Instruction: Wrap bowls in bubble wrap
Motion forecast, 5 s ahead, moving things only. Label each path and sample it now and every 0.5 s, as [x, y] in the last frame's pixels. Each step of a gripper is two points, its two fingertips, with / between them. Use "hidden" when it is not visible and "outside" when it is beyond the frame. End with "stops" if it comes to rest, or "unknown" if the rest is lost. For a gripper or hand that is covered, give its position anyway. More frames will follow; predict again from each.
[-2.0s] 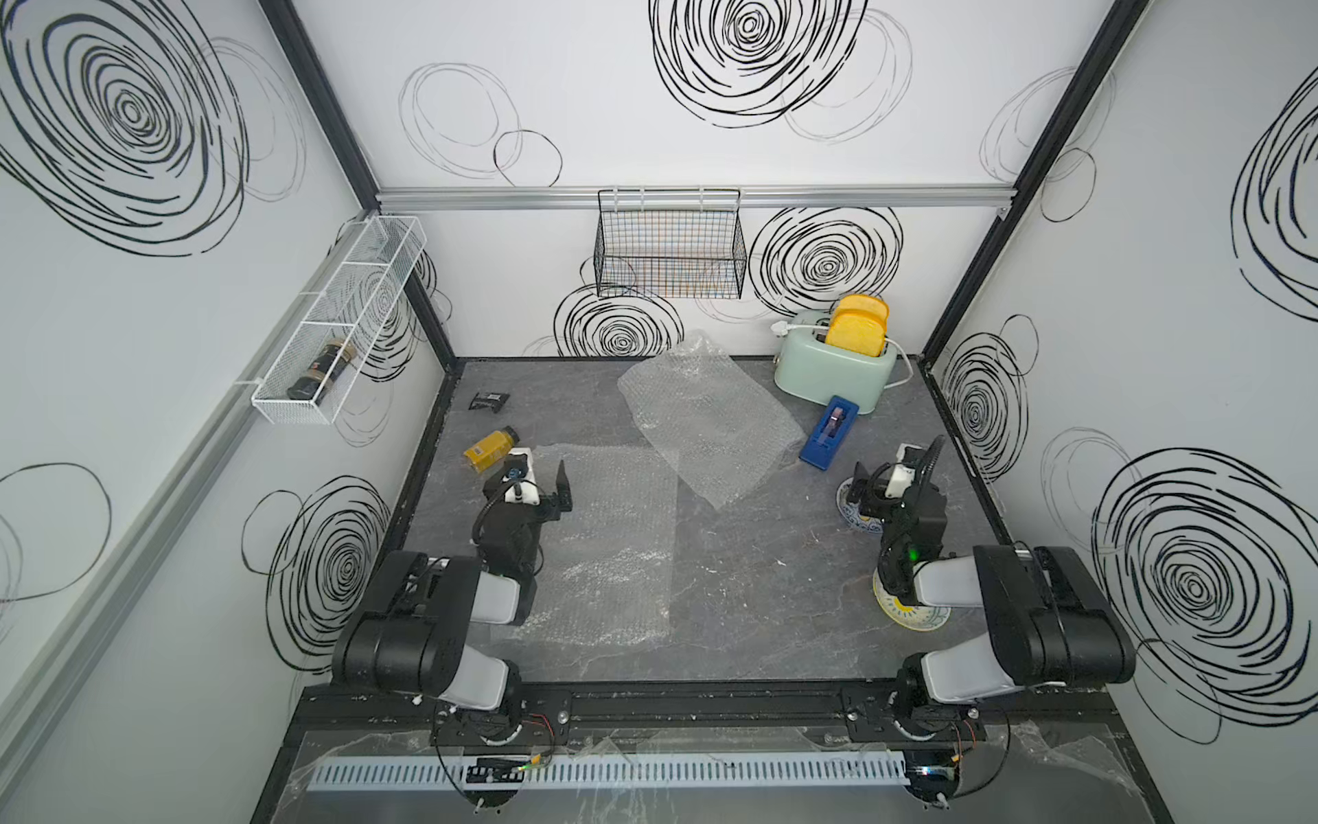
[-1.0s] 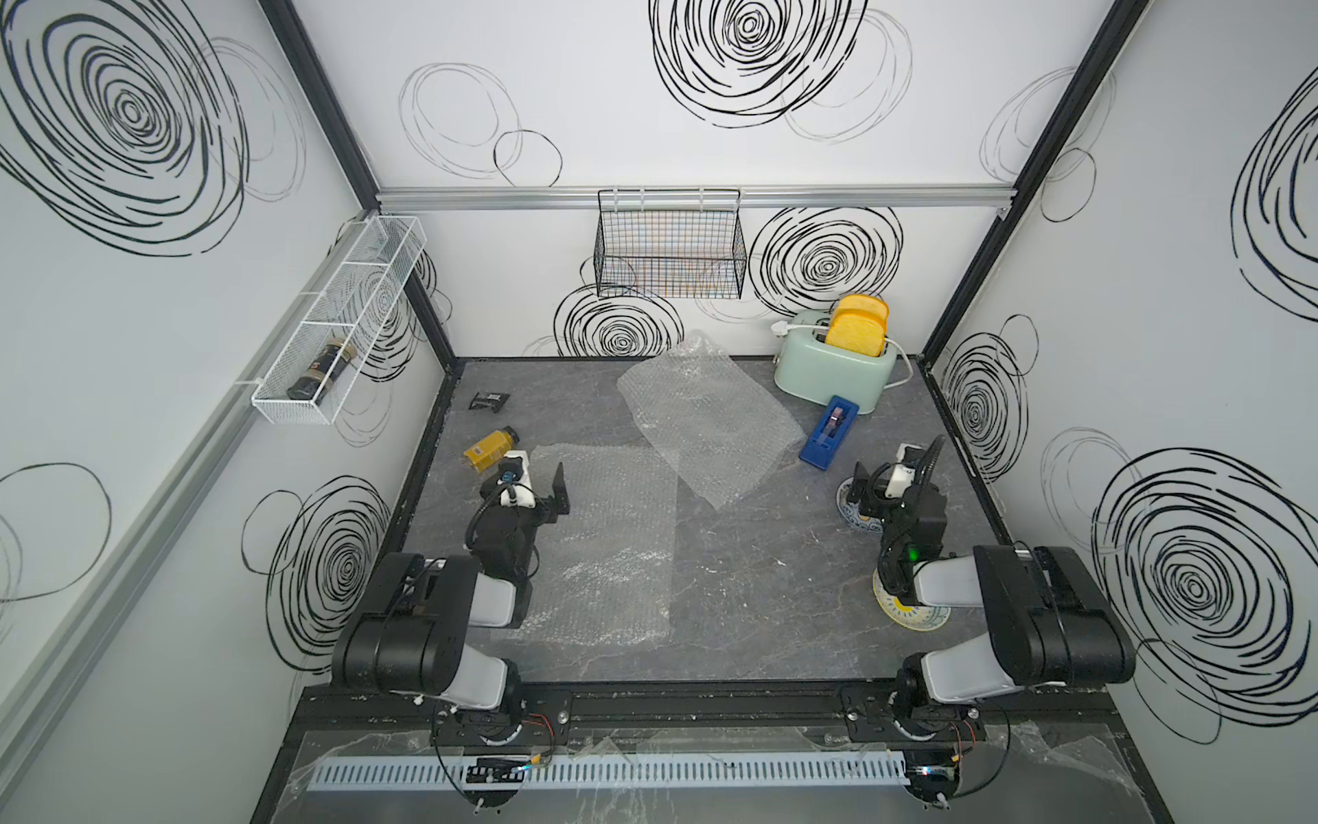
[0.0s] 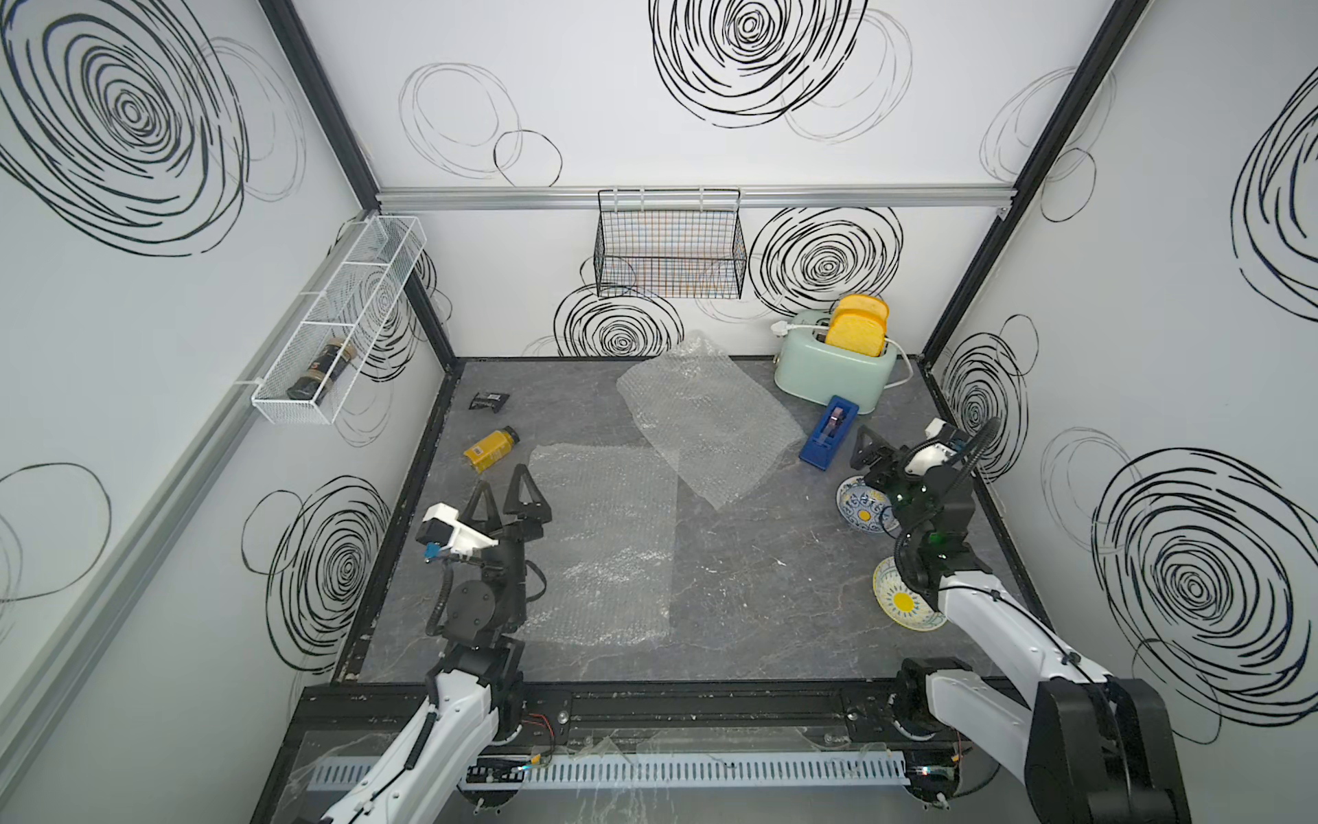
bubble wrap sheet: [587, 542] [587, 542] [587, 542] [590, 545] [659, 564] [659, 564] [645, 558] [631, 587] [628, 589] [659, 556] [673, 552]
left gripper: [482, 480]/[521, 463] [549, 472]/[564, 493] [582, 478]/[580, 525] stops
right gripper: [861, 424]/[853, 463] [741, 499]/[754, 524] [652, 565]/[675, 580] [637, 609]/[649, 619] [721, 589]/[729, 597] [663, 499]/[675, 511] [622, 484]/[628, 490] [605, 532]/[617, 541] [673, 614]/[683, 623] [710, 553]/[719, 561] [722, 558]/[732, 568]

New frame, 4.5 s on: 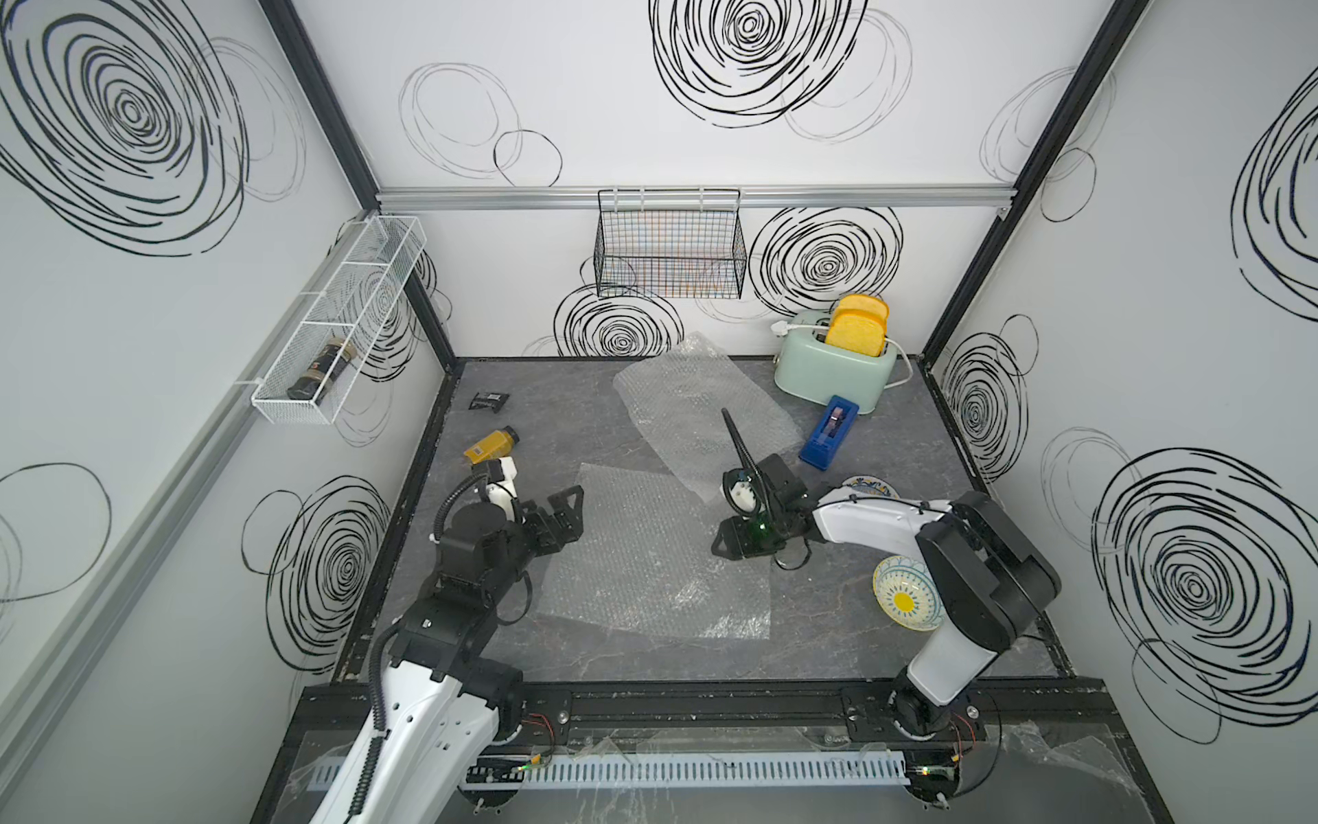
blue patterned bowl: [869, 503] [869, 503] [869, 503] [869, 503] [872, 505] [875, 507] hidden [690, 525] stops
bubble wrap sheet: [661, 554] [674, 551] [687, 549] stops
right gripper: [713, 548]/[721, 556] [723, 559]/[733, 569] [733, 570]/[745, 582] [795, 520]/[809, 531] [829, 505]/[842, 512] [822, 514]/[835, 516] [731, 518]/[744, 518] [671, 538]/[684, 535] [653, 548]/[667, 547] [649, 545]/[667, 551] [706, 503]/[727, 526]

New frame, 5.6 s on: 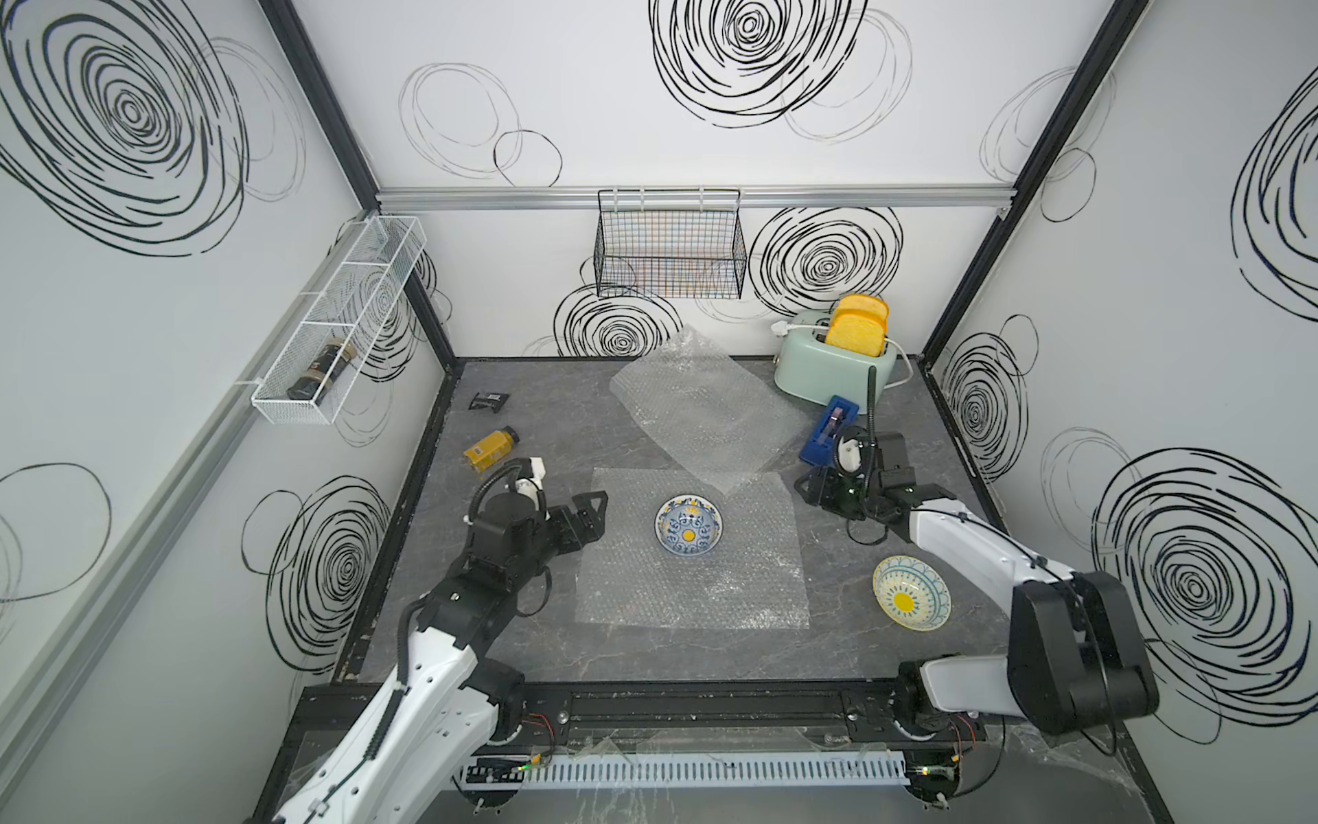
left gripper: [605, 492]/[601, 534] [616, 507]/[612, 544] [615, 513]/[610, 550] [625, 520]/[619, 555] [653, 515]/[644, 546] [676, 505]/[666, 531] [677, 517]/[668, 542] [678, 529]/[669, 552] [653, 504]/[650, 530] [612, 466]/[622, 490] [612, 470]/[614, 482]
right gripper: [795, 484]/[811, 503] [776, 490]/[793, 503] [755, 486]/[762, 493] [712, 499]/[718, 506] [681, 527]/[687, 533] [679, 527]/[689, 536] [684, 516]/[701, 530] [688, 505]/[713, 525] [680, 516]/[698, 539] stops

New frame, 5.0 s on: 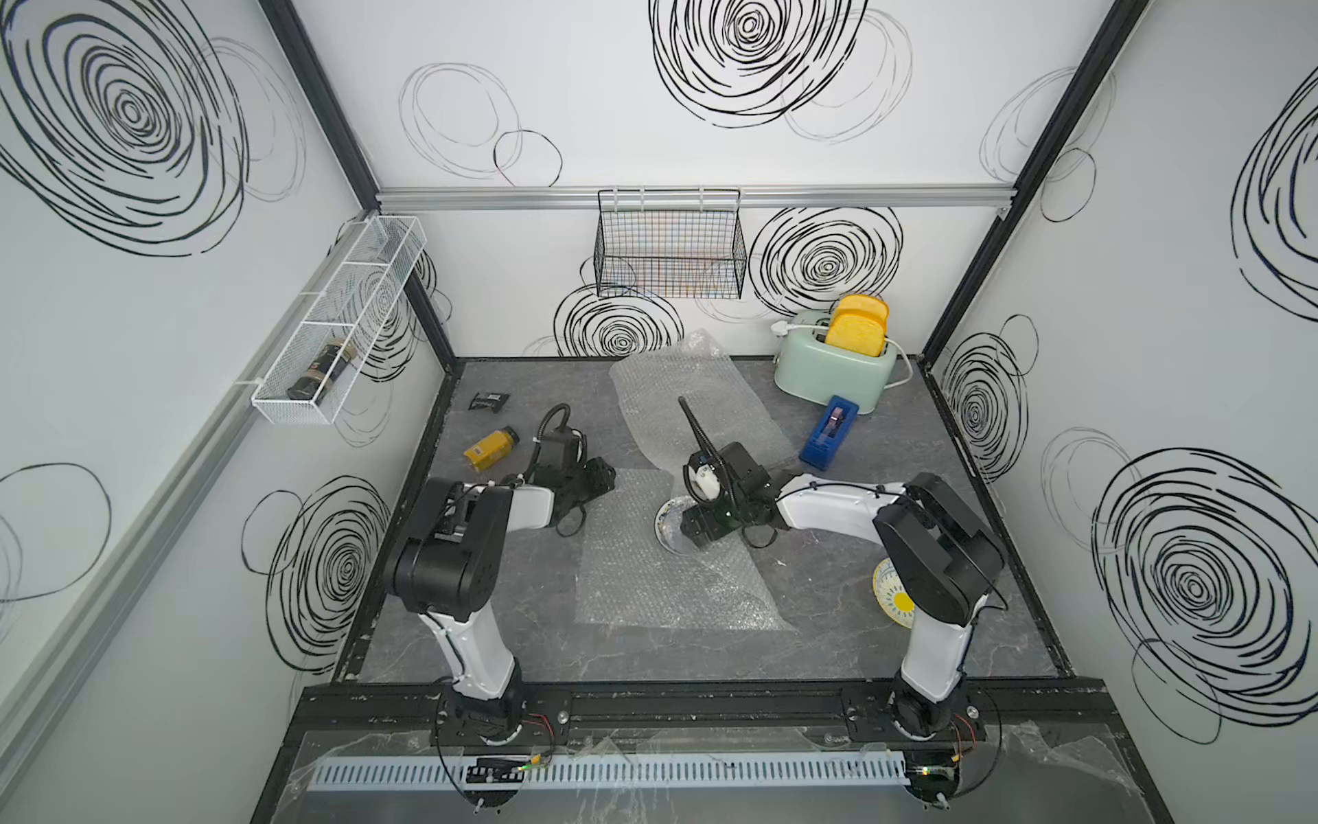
left gripper: [612, 470]/[614, 482] [620, 481]/[618, 491] [659, 501]/[657, 509] [685, 528]/[680, 534] [689, 530]/[685, 536] [694, 532]/[690, 538] [675, 540]/[672, 555] [629, 558]/[628, 593] [629, 584]/[623, 617] [612, 595]/[611, 623] [614, 603]/[614, 613]

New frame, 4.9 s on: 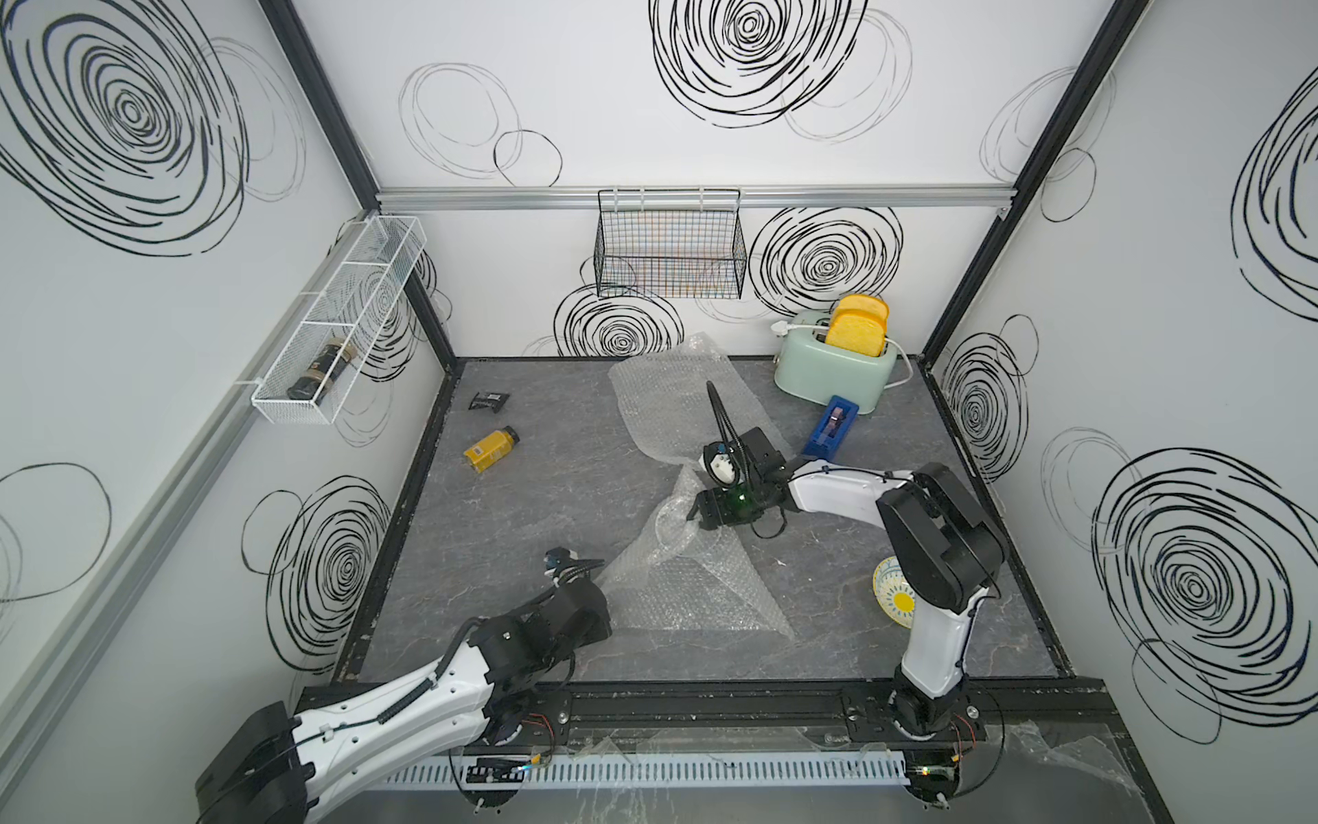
bubble wrap sheet: [686, 564] [700, 558] [713, 551] [713, 550] [713, 550] [711, 544] stops
left gripper: [605, 618]/[607, 628] [652, 553]/[648, 562] [689, 522]/[685, 530] [696, 519]/[692, 527] [698, 515]/[694, 523] [698, 503]/[690, 523] [679, 500]/[669, 533] [678, 511]/[670, 537] [682, 503]/[673, 525] stops
right gripper: [688, 513]/[706, 529] [688, 513]/[706, 529] [690, 512]/[710, 529] [696, 511]/[719, 529] [694, 527]/[719, 546] [694, 523]/[715, 540] [694, 521]/[715, 536] [696, 521]/[718, 537] [708, 521]/[733, 542] [734, 583]/[759, 602] [741, 599]/[752, 607]

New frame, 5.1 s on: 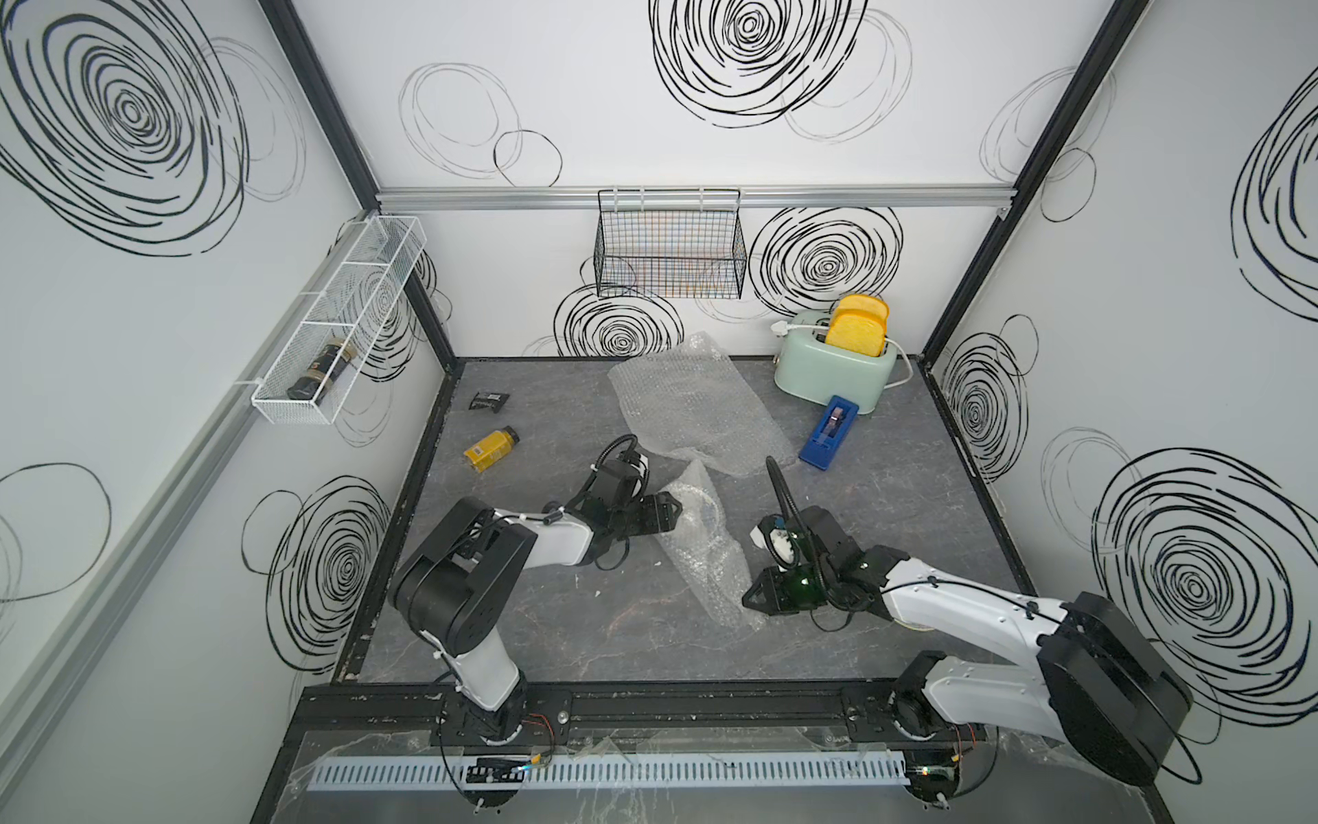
bubble wrap sheet: [702, 540] [694, 521] [692, 512] stops
right gripper: [741, 599]/[750, 606] [710, 531]/[717, 537] [689, 500]/[702, 508] [677, 490]/[708, 504] [676, 487]/[707, 503] [674, 486]/[706, 503] [680, 480]/[703, 493] [686, 488]/[694, 494] [680, 487]/[688, 493] [685, 480]/[694, 487] [708, 449]/[717, 455]

